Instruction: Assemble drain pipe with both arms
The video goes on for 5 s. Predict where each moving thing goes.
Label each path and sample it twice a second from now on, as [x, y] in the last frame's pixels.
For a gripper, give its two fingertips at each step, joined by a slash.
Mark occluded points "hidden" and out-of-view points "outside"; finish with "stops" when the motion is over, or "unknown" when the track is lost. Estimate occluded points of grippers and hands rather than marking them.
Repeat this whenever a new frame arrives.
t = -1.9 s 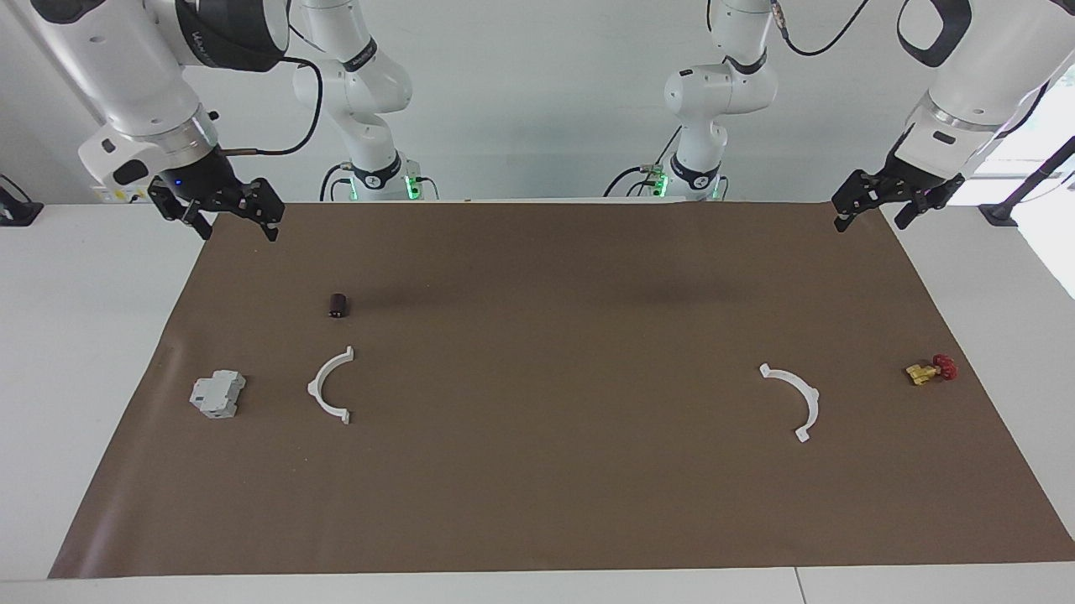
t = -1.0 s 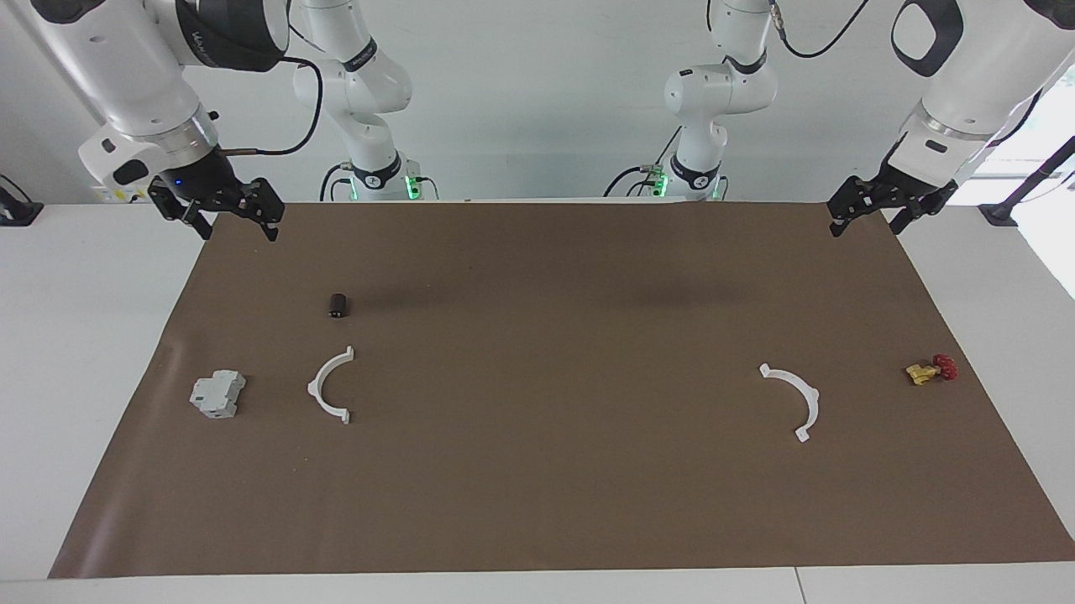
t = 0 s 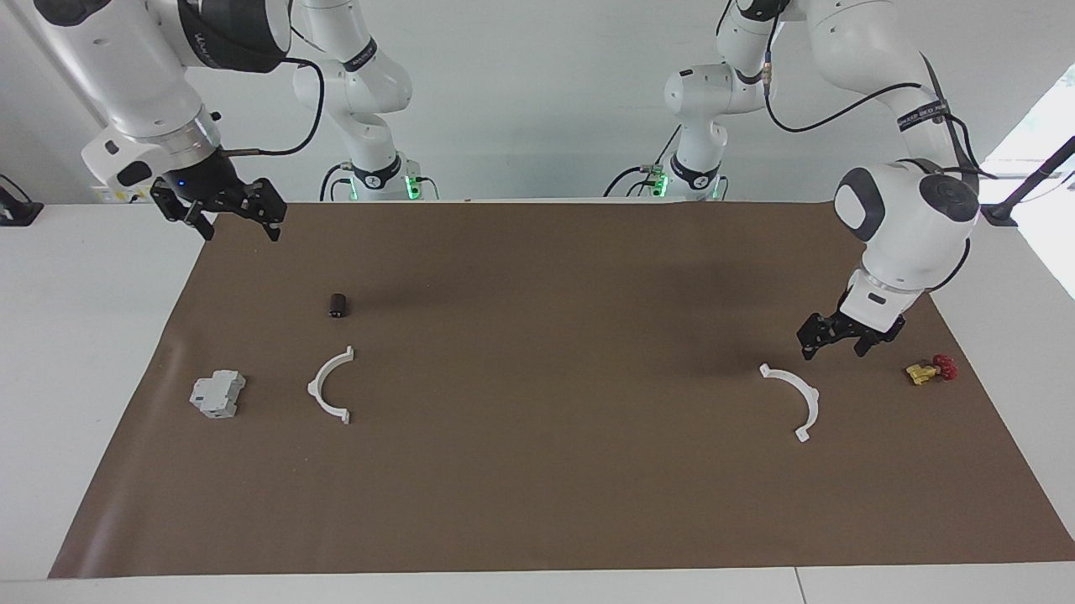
white half-ring pipe clamp: [331, 384] [331, 384] [331, 384] [332, 384] [335, 382] [360, 381] [455, 380] [524, 374] [535, 371] stops
white half-ring pipe clamp: [791, 401] [791, 401] [791, 401] [791, 401] [792, 401] [800, 398] [819, 370] [832, 332] [846, 307] [839, 303] [828, 301]
robot's left gripper: [811, 355]/[860, 352] [800, 383]/[844, 376] [795, 394]/[838, 385] [797, 397]/[839, 389] [810, 399]/[822, 397] [820, 399]/[830, 397] [843, 368]/[853, 366] [855, 330]/[866, 329] [873, 302]/[885, 301] [870, 299]/[882, 298] [854, 301]/[866, 300]
robot's right gripper: [212, 235]/[273, 236] [253, 310]/[309, 308] [305, 380]/[344, 372] [305, 394]/[334, 388] [311, 393]/[327, 390] [328, 390]/[339, 387] [445, 382]/[457, 380] [500, 377]/[510, 377] [515, 373]/[526, 373] [519, 370]/[532, 369] [467, 375]/[517, 375]

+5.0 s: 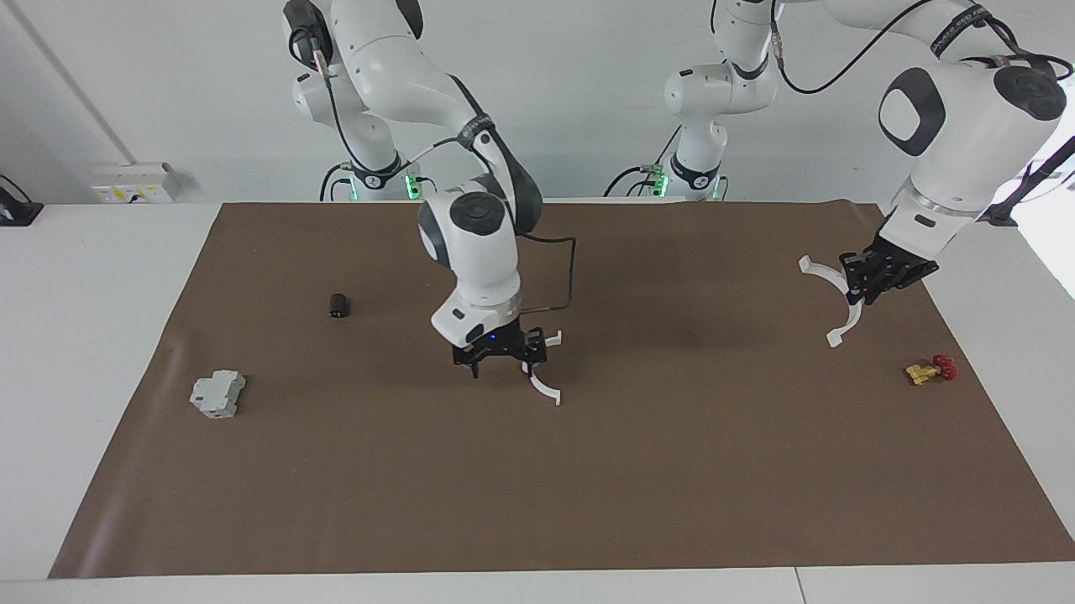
white half-ring pipe clamp: [833, 300] [779, 310] [673, 343] [613, 367] [591, 372] [586, 370] [583, 369] stops
robot's left gripper: [856, 300]/[868, 300] [783, 315]/[795, 316] [670, 355]/[682, 357] [621, 377]/[631, 379] [605, 382]/[615, 384] [599, 379]/[608, 381] [597, 380]/[607, 382] [595, 378]/[605, 380] [593, 376]/[603, 377] stops
robot's right gripper: [479, 375]/[527, 374] [296, 325]/[354, 332] [218, 267]/[278, 275] [208, 225]/[267, 233] stops

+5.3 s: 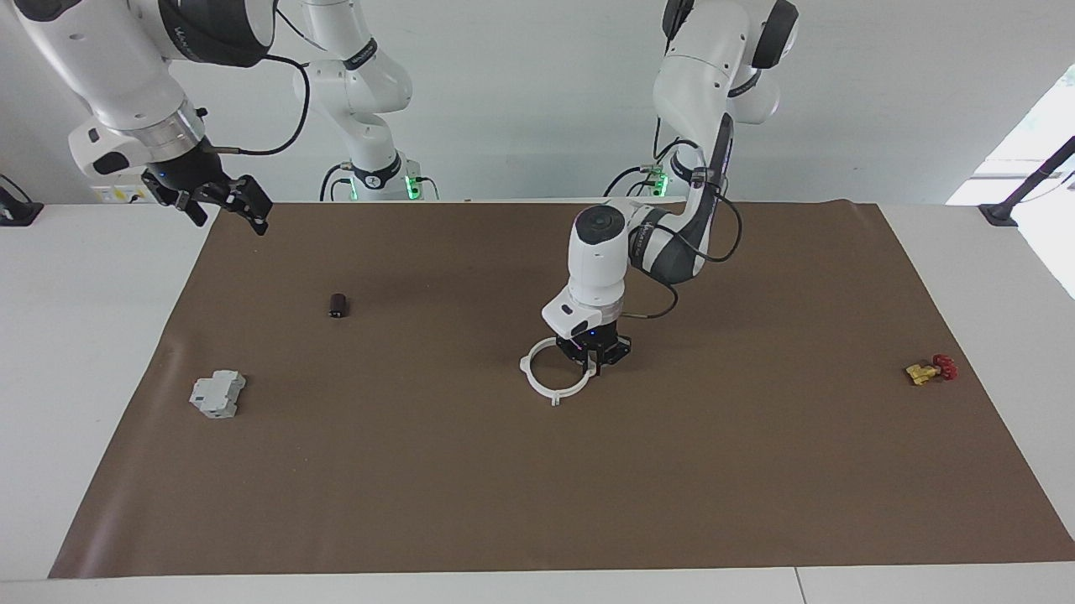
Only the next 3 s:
robot's left gripper: [586, 372]/[596, 373] [575, 370]/[604, 374] [598, 370]/[647, 372] [704, 360]/[755, 352] [773, 324]/[825, 321] [834, 269]/[891, 267] [842, 239]/[900, 237]

